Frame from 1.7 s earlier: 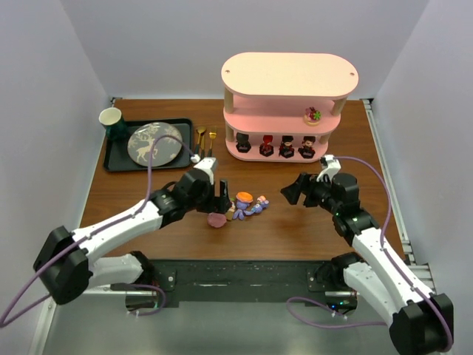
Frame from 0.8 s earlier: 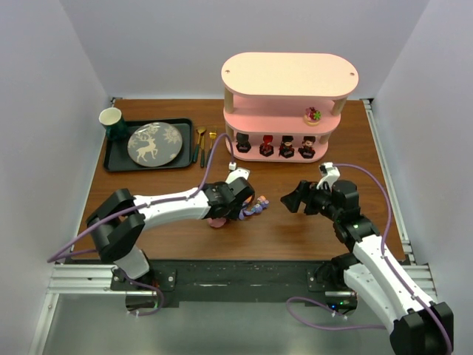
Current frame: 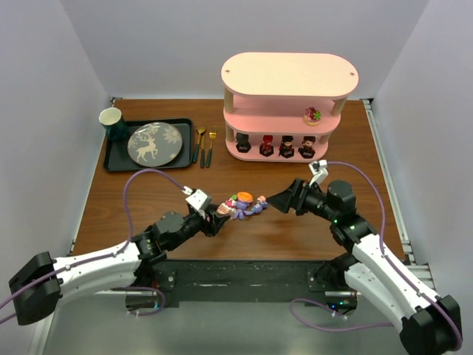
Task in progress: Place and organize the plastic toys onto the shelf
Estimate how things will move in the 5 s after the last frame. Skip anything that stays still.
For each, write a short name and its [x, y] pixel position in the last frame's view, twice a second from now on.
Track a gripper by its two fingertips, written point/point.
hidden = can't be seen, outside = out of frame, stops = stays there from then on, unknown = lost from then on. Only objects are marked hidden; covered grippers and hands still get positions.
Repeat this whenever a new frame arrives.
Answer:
pink strawberry cake toy: [227, 206] [234, 207] [239, 209] [238, 210] [240, 212] [244, 214] [248, 217] stops
robot's left gripper: [221, 207]/[229, 214] [232, 206]/[238, 217] [233, 207]/[240, 218] [234, 206]/[241, 217] [231, 206]/[240, 220] [227, 202]/[239, 222] [237, 206]/[245, 229] [245, 207]/[250, 229] [247, 212]/[251, 227] [248, 208]/[252, 223] [250, 212]/[254, 226]
robot's right gripper: [267, 199]/[279, 199] [251, 204]/[262, 203] [246, 196]/[258, 195] [237, 204]/[248, 203] [241, 203]/[246, 201] [249, 201]/[252, 195] [248, 213]/[246, 205] [247, 217]/[245, 209] stops

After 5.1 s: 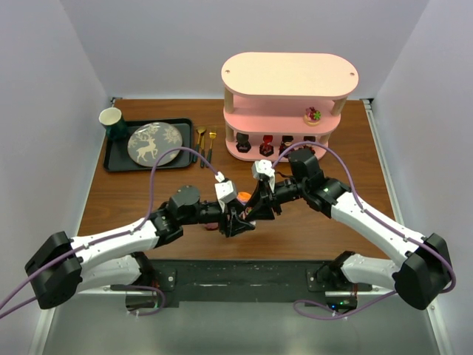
pink strawberry cake toy: [247, 216] [248, 207] [249, 166] hidden hidden hidden hidden hidden hidden [262, 116] [262, 116]
robot's left gripper: [251, 213]/[255, 226] [247, 206]/[253, 219] [241, 167]/[254, 176] [256, 128]/[272, 134] [258, 120]/[273, 124] [256, 116]/[271, 118] [256, 112]/[272, 114] [255, 111]/[271, 113] [250, 111]/[275, 113] [240, 115]/[267, 118] [228, 124]/[257, 126]
robot's right gripper: [245, 218]/[244, 210] [247, 214]/[248, 197] [273, 179]/[295, 164] [301, 179]/[329, 176] [304, 180]/[332, 178] [304, 181]/[332, 179] [303, 182]/[331, 179] [302, 182]/[330, 179] [300, 183]/[328, 179] [300, 183]/[328, 179] [293, 192]/[320, 186]

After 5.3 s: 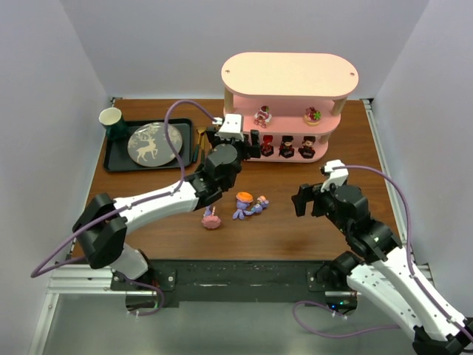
purple bunny with pink base: [211, 218] [211, 218] [211, 218] [211, 218] [211, 218] [211, 218] [211, 219] [211, 219] hidden [238, 203] [240, 204]
robot's left gripper: [228, 130]/[256, 133] [233, 122]/[260, 125] [237, 119]/[263, 122] [239, 117]/[266, 120] [240, 118]/[266, 121] [208, 143]/[236, 142] [190, 207]/[216, 205] [198, 221]/[217, 219] [206, 222]/[222, 223] [225, 206]/[240, 217] [232, 197]/[246, 210]
robot's right gripper: [293, 196]/[318, 190] [294, 198]/[320, 191] [295, 198]/[321, 191] [295, 198]/[321, 191] [296, 198]/[322, 191] [294, 200]/[320, 192] [291, 202]/[316, 195] [288, 208]/[312, 201] [279, 209]/[300, 203] [264, 204]/[283, 204] [253, 193]/[267, 197]

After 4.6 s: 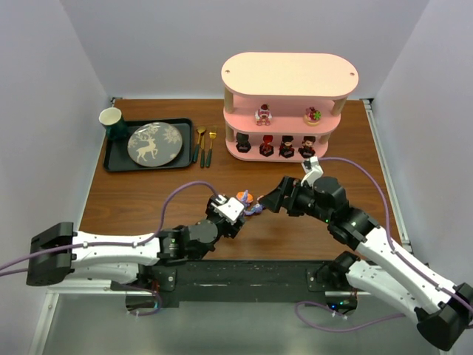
purple bunny with pink base: [238, 203] [241, 204] [243, 203] [246, 204] [252, 204] [254, 202] [254, 198] [253, 196] [252, 195] [251, 195] hidden
robot's left gripper: [228, 200]/[243, 212] [233, 196]/[247, 209] [234, 196]/[248, 209] [231, 195]/[253, 213] [221, 190]/[243, 210] [239, 191]/[260, 207] [240, 195]/[258, 205] [243, 193]/[259, 200] [245, 195]/[256, 200] stops
robot's right gripper: [260, 200]/[277, 202] [247, 192]/[261, 195] [249, 193]/[251, 193] [253, 194]/[253, 194] [255, 189]/[256, 188] [254, 189]/[255, 188] [253, 187]/[254, 186] [252, 188]/[253, 187] [251, 188]/[252, 187] [250, 189]/[251, 188] [249, 189]/[258, 181]

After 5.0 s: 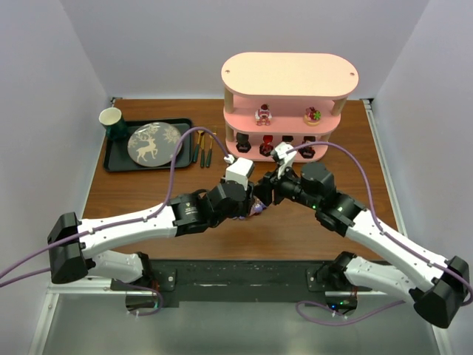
purple bunny with pink base: hidden [239, 172] [246, 88] hidden hidden hidden hidden [250, 69] stops
robot's left gripper: [244, 195]/[254, 199] [230, 167]/[241, 170] [234, 76]/[248, 78] [244, 57]/[256, 59] [242, 52]/[254, 53] [244, 59]/[256, 61] [239, 58]/[261, 62] [215, 50]/[249, 54] [198, 143]/[224, 148] [220, 201]/[241, 211] [222, 200]/[242, 208]
robot's right gripper: [249, 189]/[258, 181] [272, 176]/[297, 170] [279, 195]/[305, 191] [276, 202]/[300, 197] [273, 203]/[297, 197] [272, 204]/[296, 199] [272, 204]/[296, 199] [273, 206]/[296, 200] [277, 211]/[300, 206] [272, 218]/[294, 211] [271, 221]/[293, 215]

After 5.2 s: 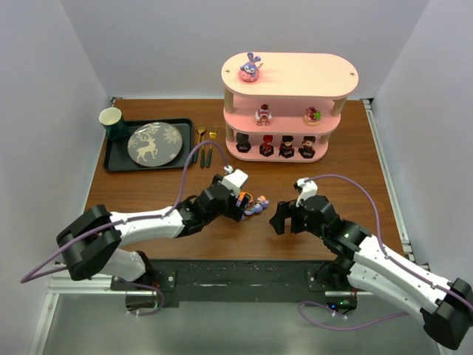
purple bunny with orange base: [242, 205] [242, 205] [242, 205] [239, 199] [228, 188] [230, 197] [232, 197] [232, 197] [232, 199] stops
robot's left gripper: [228, 192]/[246, 205] [244, 183]/[254, 200] [244, 193]/[248, 202] [242, 191]/[245, 195] [222, 177]/[227, 179] [227, 192]/[229, 190] [229, 191]/[230, 189] [229, 192]/[230, 189] [229, 194]/[230, 192] stops
robot's right gripper: [270, 221]/[292, 215] [271, 223]/[292, 216] [272, 224]/[293, 217] [270, 225]/[291, 218] [259, 225]/[275, 211] [244, 219]/[255, 196] [236, 216]/[240, 191] [234, 213]/[236, 188] [231, 209]/[232, 193] [230, 208]/[230, 194] [228, 205]/[229, 194]

